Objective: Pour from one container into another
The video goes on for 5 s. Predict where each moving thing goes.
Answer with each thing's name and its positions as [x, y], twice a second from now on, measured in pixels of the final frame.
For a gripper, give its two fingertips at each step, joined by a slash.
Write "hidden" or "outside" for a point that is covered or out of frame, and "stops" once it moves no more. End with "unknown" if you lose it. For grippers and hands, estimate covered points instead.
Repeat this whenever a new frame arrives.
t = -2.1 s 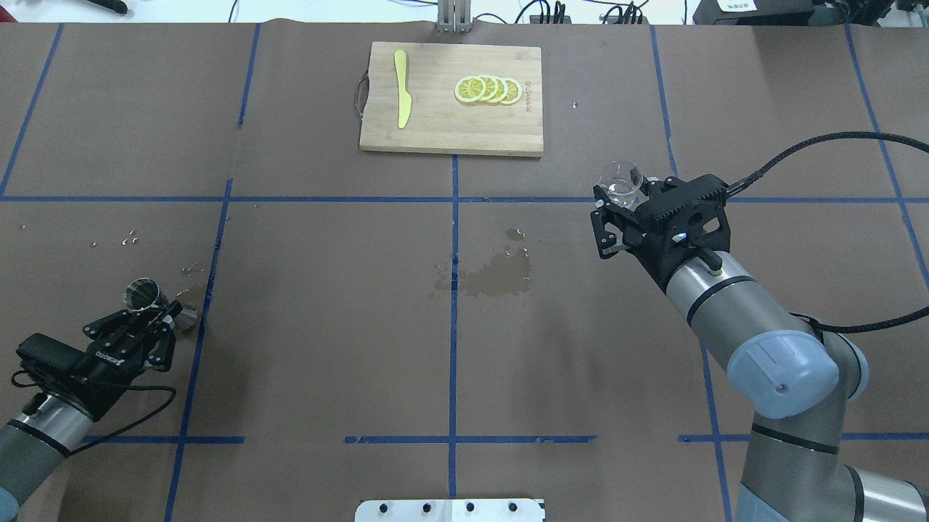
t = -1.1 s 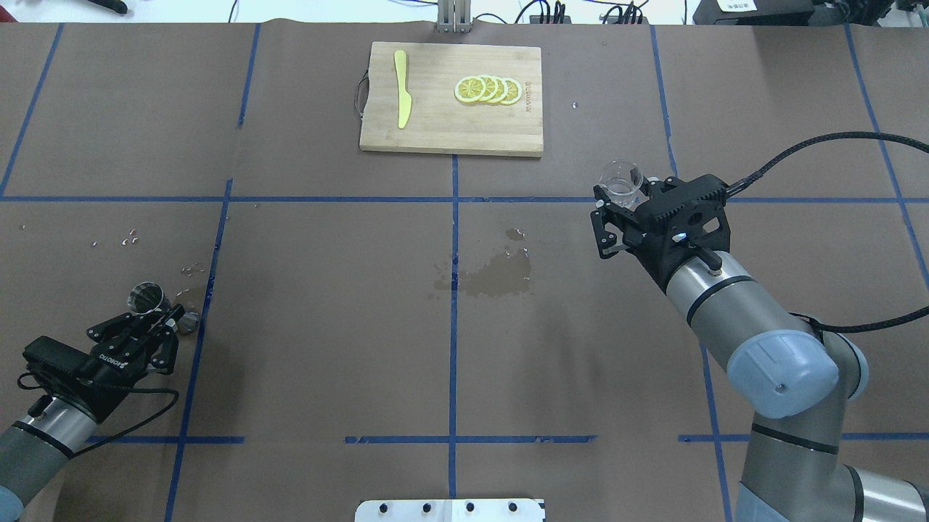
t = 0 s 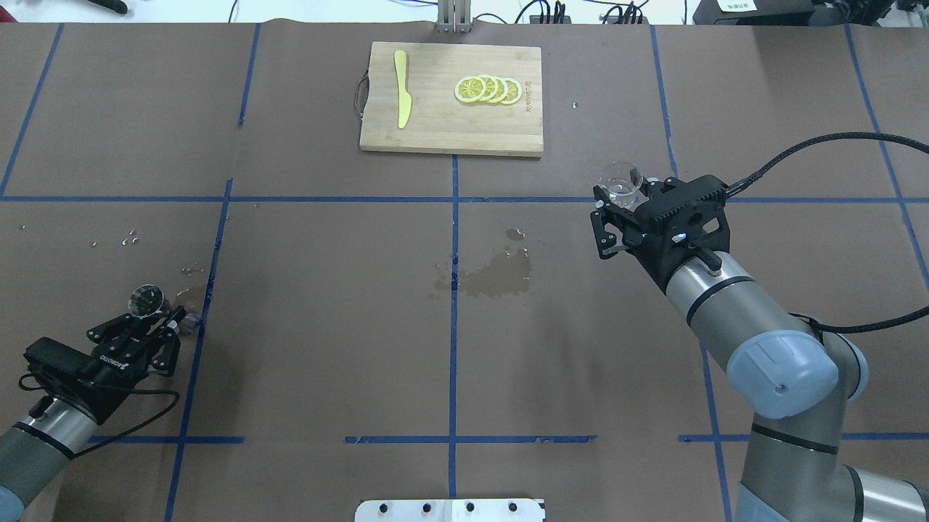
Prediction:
robot's left gripper: [172, 304]/[184, 309] [162, 302]/[190, 314] [143, 298]/[192, 318] [130, 287]/[180, 304] [126, 283]/[174, 300] [137, 262]/[182, 287] [126, 226]/[166, 257] [80, 186]/[116, 222] outside/[21, 192] outside outside

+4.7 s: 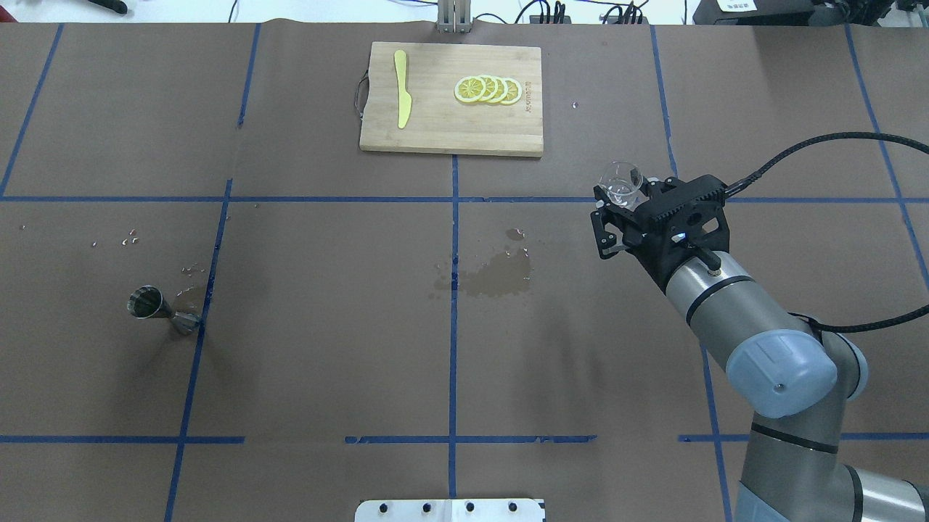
clear glass cup: [621, 183] [623, 181] [625, 180] [646, 187] [691, 202] [716, 235] [708, 263] [708, 281] [707, 295] [707, 308] [710, 313]
robot's right gripper: [598, 188]/[630, 174] [598, 188]/[630, 174] [601, 187]/[633, 172] [628, 195]/[661, 180] [679, 213]/[711, 199] [692, 238]/[724, 226] [685, 262]/[715, 253] [689, 282]/[717, 274] [687, 301]/[715, 292] [686, 307]/[713, 299] [686, 310]/[714, 302]

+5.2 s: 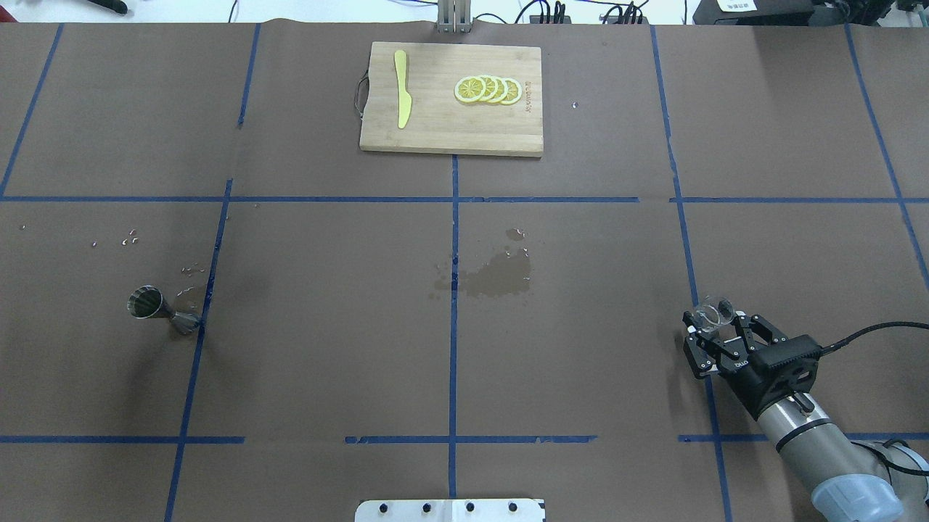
robot's right gripper: [685, 313]/[719, 302] [679, 319]/[729, 304] [676, 319]/[726, 303] [671, 322]/[721, 306] [667, 321]/[717, 306] [670, 319]/[720, 302] [673, 311]/[724, 294] [678, 296]/[729, 279] [685, 264]/[735, 246] [719, 221]/[767, 205] [783, 195]/[832, 182]

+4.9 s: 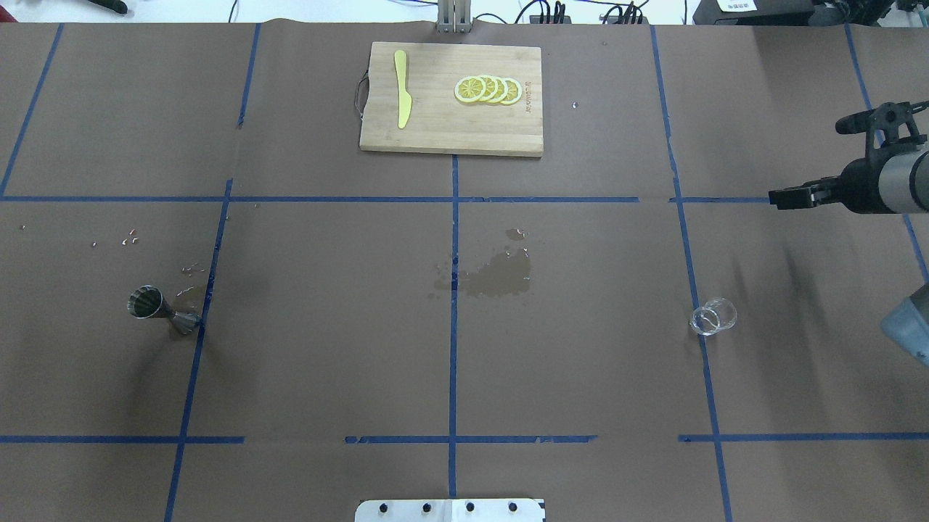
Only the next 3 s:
robot's right gripper: [773, 197]/[822, 184] [882, 186]/outside outside outside outside outside outside

